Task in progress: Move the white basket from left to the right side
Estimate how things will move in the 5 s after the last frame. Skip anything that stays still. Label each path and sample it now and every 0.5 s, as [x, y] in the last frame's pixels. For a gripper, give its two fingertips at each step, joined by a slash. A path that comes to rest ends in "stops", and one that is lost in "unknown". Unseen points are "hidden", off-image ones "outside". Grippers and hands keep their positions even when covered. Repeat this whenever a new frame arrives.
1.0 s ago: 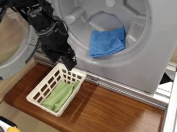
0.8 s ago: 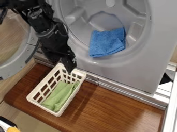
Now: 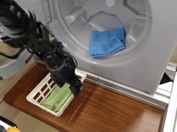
white plastic basket: [57, 90] [57, 90] [56, 90] [65, 93] [84, 92] [103, 104] [112, 107] [115, 108] [116, 108] stops
green cloth: [60, 96] [60, 96] [60, 96] [73, 100] [93, 100] [109, 110] [113, 114] [116, 115] [118, 116] stops
black robot gripper: [61, 87]/[75, 95] [64, 92]/[76, 99] [69, 95]/[74, 98] [75, 92]/[79, 94] [95, 90]/[98, 93] [116, 105]/[120, 108] [125, 114]/[132, 118] [123, 112]/[138, 123] [124, 107]/[144, 121] [125, 90]/[144, 106] [125, 86]/[143, 103]

